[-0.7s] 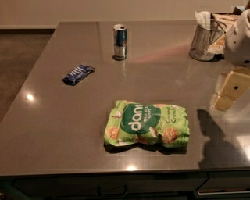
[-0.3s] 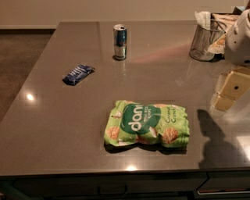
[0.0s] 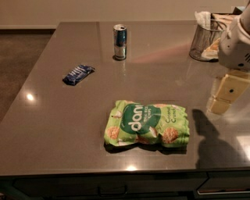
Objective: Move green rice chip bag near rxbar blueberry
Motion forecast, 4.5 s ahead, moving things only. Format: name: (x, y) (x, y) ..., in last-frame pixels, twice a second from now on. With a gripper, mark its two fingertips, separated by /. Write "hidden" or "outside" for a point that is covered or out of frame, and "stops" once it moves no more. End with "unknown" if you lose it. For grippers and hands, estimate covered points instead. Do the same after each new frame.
green rice chip bag: (147, 124) (147, 124) (147, 124) (144, 124) (134, 123) (123, 113) (111, 102) (102, 93) (97, 85) (94, 82)
robot gripper: (211, 117)/(203, 55) (199, 135)/(187, 75) (186, 151)/(174, 91) (174, 158)/(165, 104) (162, 151)/(157, 115) (146, 136)/(143, 107) (130, 121)/(129, 99) (116, 108)/(118, 91) (109, 100)/(112, 84) (106, 97)/(109, 81)

